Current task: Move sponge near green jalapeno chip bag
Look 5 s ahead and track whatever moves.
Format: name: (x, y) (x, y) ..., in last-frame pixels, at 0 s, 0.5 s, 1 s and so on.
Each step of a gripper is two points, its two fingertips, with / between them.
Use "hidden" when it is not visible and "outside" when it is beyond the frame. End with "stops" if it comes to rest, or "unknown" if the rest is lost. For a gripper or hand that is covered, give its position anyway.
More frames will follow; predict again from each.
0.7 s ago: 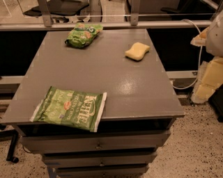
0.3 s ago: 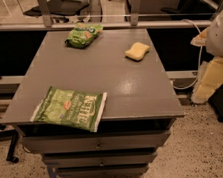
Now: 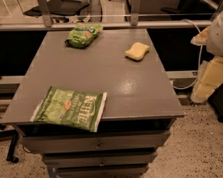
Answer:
robot gripper: (195, 100)/(191, 42) (182, 92)/(183, 41) (167, 81)/(174, 37) (152, 70)/(165, 34) (140, 64)/(159, 36) (138, 64)/(157, 36) (132, 63)/(152, 37) (127, 61)/(147, 38) (127, 56)/(144, 39) (128, 51)/(142, 40) (129, 50)/(138, 41)

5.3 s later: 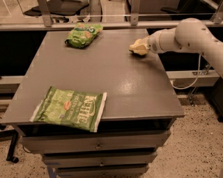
yellow sponge: (140, 47) (135, 39) (131, 37) (126, 38) (119, 46) (111, 59) (106, 68) (103, 75) (100, 82) stops
robot gripper: (130, 48)/(135, 42) (125, 40)/(130, 34) (120, 38)/(125, 32) (116, 39)/(120, 32) (110, 49)/(113, 42) (104, 63)/(106, 55) (101, 73)/(101, 65) (98, 81)/(98, 72) (95, 89)/(95, 80) (100, 100)/(97, 69) (110, 98)/(109, 52)

